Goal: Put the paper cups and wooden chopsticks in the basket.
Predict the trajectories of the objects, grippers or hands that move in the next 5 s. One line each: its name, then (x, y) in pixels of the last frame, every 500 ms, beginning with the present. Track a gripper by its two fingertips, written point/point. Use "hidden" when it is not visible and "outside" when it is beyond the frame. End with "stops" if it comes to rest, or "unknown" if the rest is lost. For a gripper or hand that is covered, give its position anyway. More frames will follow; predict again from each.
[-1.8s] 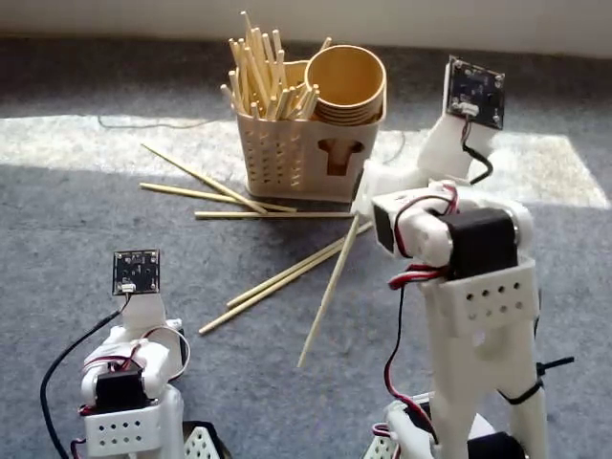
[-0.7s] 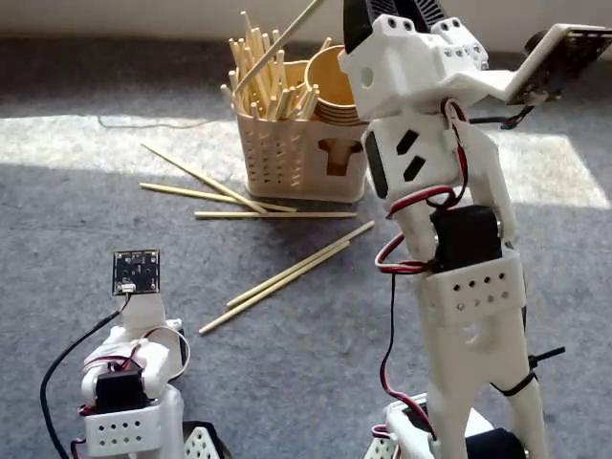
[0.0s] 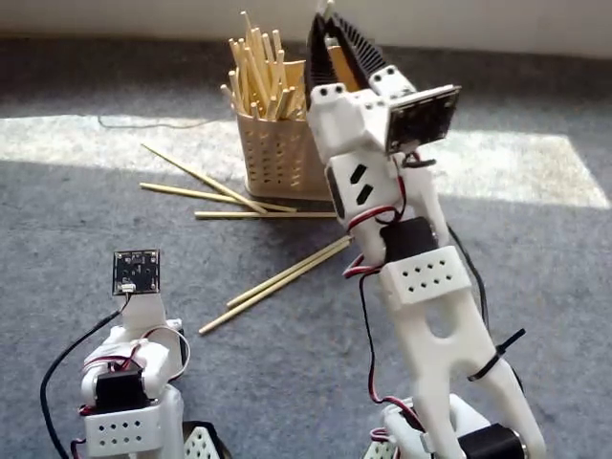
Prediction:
wooden chopstick: (303, 65) (285, 110) (275, 138) stops
wooden chopstick: (300, 264) (300, 264) (300, 264) (300, 264) (300, 264) (300, 264) (300, 264) (300, 264) (302, 266) (307, 274) (314, 290)
wooden chopstick: (274, 288) (274, 288) (274, 288) (274, 288) (274, 288) (274, 288) (274, 288) (274, 288) (277, 291) (285, 302) (293, 320)
right gripper: (318, 13)/(332, 13) (286, 73)/(298, 71) (267, 108)/(282, 101) (269, 111)/(293, 97) (287, 163)/(310, 152) (301, 212)/(325, 205) (309, 242)/(334, 244) (316, 251)/(339, 262) (321, 250)/(339, 264) (325, 252)/(338, 264) (333, 259)/(341, 266)

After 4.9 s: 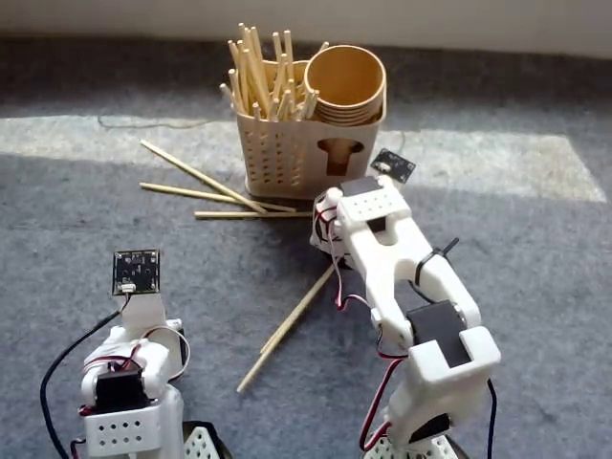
wooden chopstick: (313, 290) (321, 291) (330, 291) (341, 295) (349, 272) (350, 190) (363, 64) (375, 8) (344, 24) (308, 43) (270, 81)
wooden chopstick: (291, 319) (302, 322) (314, 325) (323, 336) (325, 319) (321, 235) (325, 103) (343, 32) (323, 48) (299, 67) (275, 100)
right gripper: (331, 260)/(339, 267) (341, 255)/(349, 261) (351, 250)/(359, 255) (361, 251)/(370, 255) (365, 234)/(374, 239) (371, 156)/(380, 162) (392, 42)/(403, 47) (402, 0)/(415, 0) (368, 0)/(381, 0) (322, 7)/(335, 7) (264, 52)/(276, 49)

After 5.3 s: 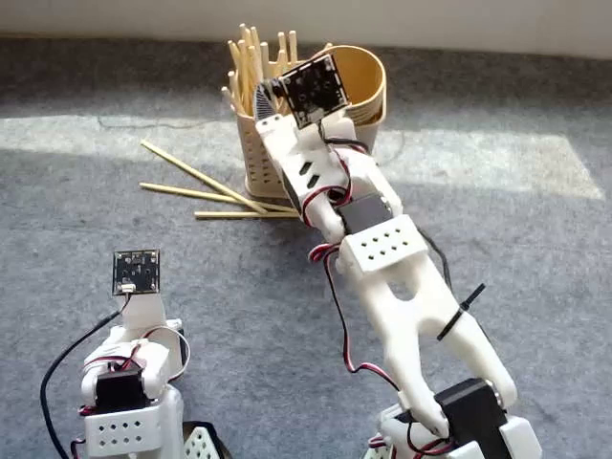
wooden chopstick: (270, 110) (269, 120) (270, 127) (272, 133) stops
wooden chopstick: (274, 124) (274, 129) (275, 133) stops
left gripper: (140, 337)/(147, 337) (140, 337)/(147, 337) (140, 337)/(147, 337) (140, 337)/(147, 337) (140, 337)/(147, 337) (140, 337)/(147, 337) (140, 337)/(147, 337) (140, 337)/(147, 337) (138, 334)/(145, 334) (124, 306)/(132, 307) (108, 270)/(115, 272)
right gripper: (260, 85)/(271, 81) (255, 75)/(266, 70) (249, 76)/(258, 72) (241, 80)/(249, 78) (264, 116)/(271, 114) (296, 190)/(303, 187) (329, 244)/(337, 241) (354, 269)/(361, 266) (366, 272)/(372, 270) stops

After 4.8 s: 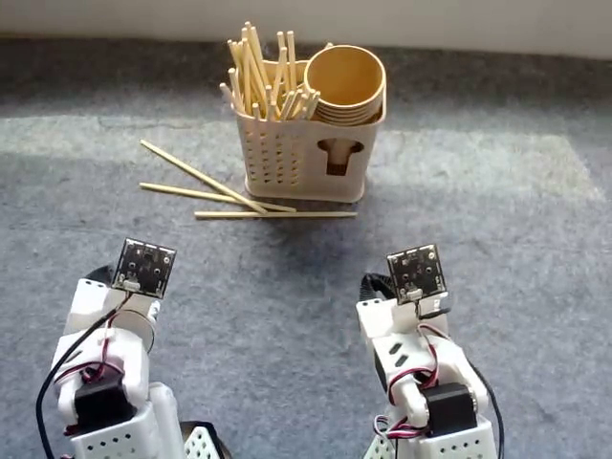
left gripper: (108, 270)/(116, 272) (107, 270)/(115, 273) (118, 271)/(124, 276) (138, 260)/(143, 267) (129, 226)/(141, 236) (120, 207)/(142, 213) (124, 198)/(150, 196) (131, 188)/(159, 178) (149, 182)/(175, 167) (163, 175)/(181, 160) (170, 166)/(179, 160)
right gripper: (364, 276)/(371, 274) (373, 272)/(379, 271) (380, 269)/(387, 268) stops

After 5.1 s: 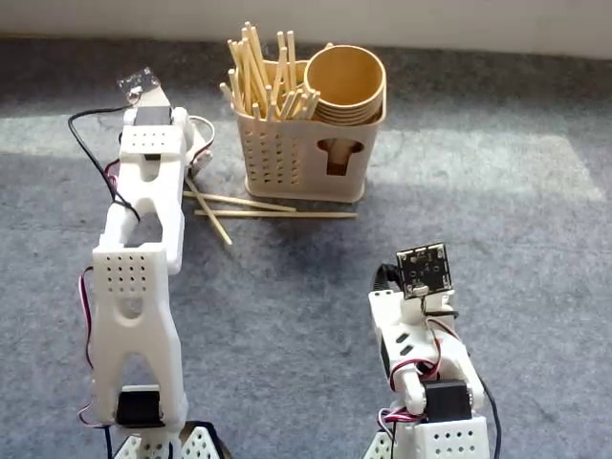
wooden chopstick: (192, 187) (176, 173) (161, 159) (156, 132) (170, 86) (194, 44) (258, 14) (263, 35) (263, 52) (254, 61) (249, 67)
left gripper: (171, 164)/(178, 161) (156, 149)/(163, 145) (141, 134)/(148, 130) (136, 103)/(143, 99) (145, 50)/(153, 46) (167, 6)/(175, 3) (237, 0)/(245, 0) (246, 5)/(253, 3) (246, 16)/(254, 13) (234, 36)/(243, 33) (228, 63)/(245, 59)

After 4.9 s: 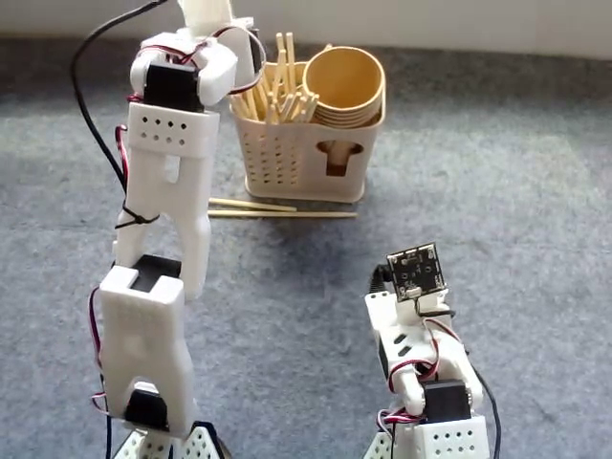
wooden chopstick: (251, 65) (245, 73) (251, 63) (253, 57) (253, 55) (254, 62) (255, 70) (257, 79) (258, 90) (259, 101) (260, 107)
left gripper: (229, 57)/(245, 54) (220, 84)/(246, 79) (218, 108)/(248, 103) (209, 93)/(239, 87) (201, 70)/(229, 63) (212, 62)/(235, 56) (226, 58)/(245, 52) (237, 57)/(252, 52) (233, 66)/(247, 61) (228, 75)/(242, 70) (226, 80)/(239, 76)

